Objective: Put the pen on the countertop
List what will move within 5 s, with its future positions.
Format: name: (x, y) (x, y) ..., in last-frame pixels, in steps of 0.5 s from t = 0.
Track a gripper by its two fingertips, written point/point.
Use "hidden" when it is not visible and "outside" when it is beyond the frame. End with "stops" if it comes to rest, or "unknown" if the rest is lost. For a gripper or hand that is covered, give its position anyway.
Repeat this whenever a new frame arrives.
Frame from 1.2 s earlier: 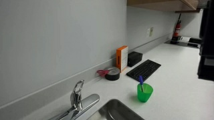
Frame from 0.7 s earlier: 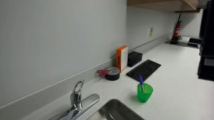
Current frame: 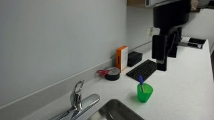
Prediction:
pen with blue cap: (142, 87) (142, 87) (142, 87) (142, 87) (142, 87) (142, 87) (142, 88) (142, 87) (142, 85) (146, 80) (156, 70)
black robot gripper: (162, 70)/(172, 57) (151, 74)/(162, 64) (148, 77)/(159, 67) (143, 81)/(154, 72) (139, 83)/(150, 75) (139, 84)/(149, 77) (140, 85)/(147, 80) (140, 84)/(143, 82) (140, 82)/(143, 80) (145, 76)/(148, 75) (155, 66)/(158, 64)

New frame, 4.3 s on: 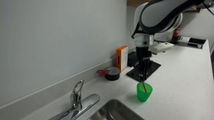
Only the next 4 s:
pen with blue cap: (143, 83) (153, 73) (161, 65) (166, 68) (165, 74) (166, 78) (167, 82) (165, 83) (163, 85)
black robot gripper: (142, 80)/(145, 78) (152, 69)/(154, 68) (161, 61)/(164, 59) (165, 64)/(168, 63) (163, 69)/(166, 68) (164, 73)/(166, 72) (164, 77)/(167, 76) (159, 77)/(165, 74) (154, 76)/(163, 72)

